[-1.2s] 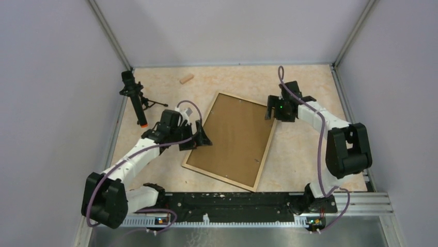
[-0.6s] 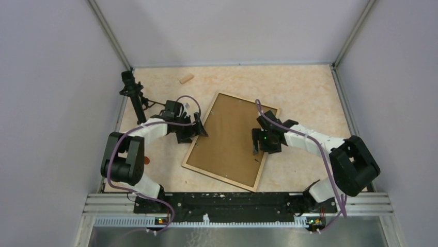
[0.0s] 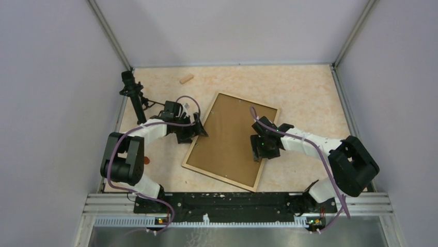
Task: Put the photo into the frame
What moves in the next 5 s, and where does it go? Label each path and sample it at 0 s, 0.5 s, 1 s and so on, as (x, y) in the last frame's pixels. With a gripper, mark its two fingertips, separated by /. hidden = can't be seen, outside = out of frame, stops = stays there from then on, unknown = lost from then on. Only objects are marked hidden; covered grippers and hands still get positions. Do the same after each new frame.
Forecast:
picture frame with landscape photo: (234, 139) (234, 139) (234, 139) (236, 137) (238, 134) (241, 131) (244, 130) (244, 130) (244, 131) stops
robot's left gripper: (193, 142)/(208, 136) (194, 141)/(208, 135) (194, 141)/(208, 135) (193, 141)/(207, 136) (191, 137)/(205, 134) (203, 154)/(217, 151) (245, 178)/(256, 182) (236, 147)/(248, 159) (242, 142)/(244, 164) (246, 175)/(238, 195) (249, 158)/(247, 167)
robot's right gripper: (256, 159)/(268, 157) (260, 160)/(265, 160) (264, 159)/(264, 160) (257, 148)/(268, 150) (266, 146)/(266, 146) (272, 130)/(273, 130) (260, 110)/(277, 110) (277, 144)/(291, 150) (273, 159)/(277, 162) (275, 162)/(275, 163) (278, 161)/(279, 162)

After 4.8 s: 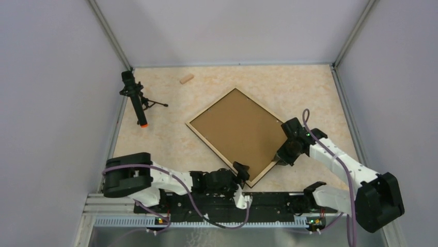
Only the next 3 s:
picture frame with landscape photo: (243, 134) (247, 130) (252, 117) (252, 85) (246, 108) (240, 131) (236, 138)
robot's left gripper: (248, 168)/(243, 185) (253, 155)/(253, 158) (268, 136)/(269, 140) (241, 77)/(245, 79) (206, 91)/(208, 90) (205, 117)/(207, 115) (201, 117)/(209, 112)
robot's right gripper: (275, 161)/(276, 162) (283, 155)/(283, 156) (288, 103)/(308, 111) (332, 87)/(356, 92) (264, 106)/(283, 106) (260, 128)/(274, 133) (263, 133)/(277, 139)

